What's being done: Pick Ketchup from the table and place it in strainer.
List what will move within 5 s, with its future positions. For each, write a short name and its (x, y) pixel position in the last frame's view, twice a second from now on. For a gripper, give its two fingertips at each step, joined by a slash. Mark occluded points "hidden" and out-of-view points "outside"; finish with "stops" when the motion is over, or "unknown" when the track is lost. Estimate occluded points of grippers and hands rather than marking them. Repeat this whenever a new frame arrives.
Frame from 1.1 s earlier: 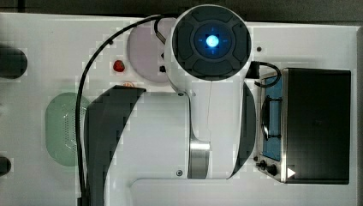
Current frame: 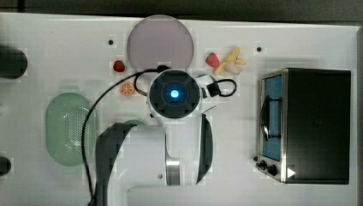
red ketchup bottle: hidden hidden hidden (165, 117) (166, 118) (167, 116) (157, 106) (123, 120) (83, 129) (61, 131) (65, 130)
gripper: (192, 117)/(162, 105) (189, 114)/(162, 114) (183, 113)/(159, 116) (180, 120)/(159, 123) (178, 117)/(164, 119) (184, 119)/(167, 122) (173, 105)/(152, 110) (130, 121)/(110, 124) (80, 132)/(60, 133) (70, 135)/(51, 133) (76, 134)/(48, 130)

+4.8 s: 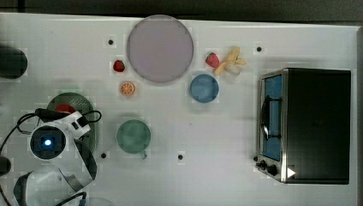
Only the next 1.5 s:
gripper: (73, 136)/(52, 132) (78, 130)/(50, 126) (110, 111)/(81, 101) (184, 120)/(159, 95)

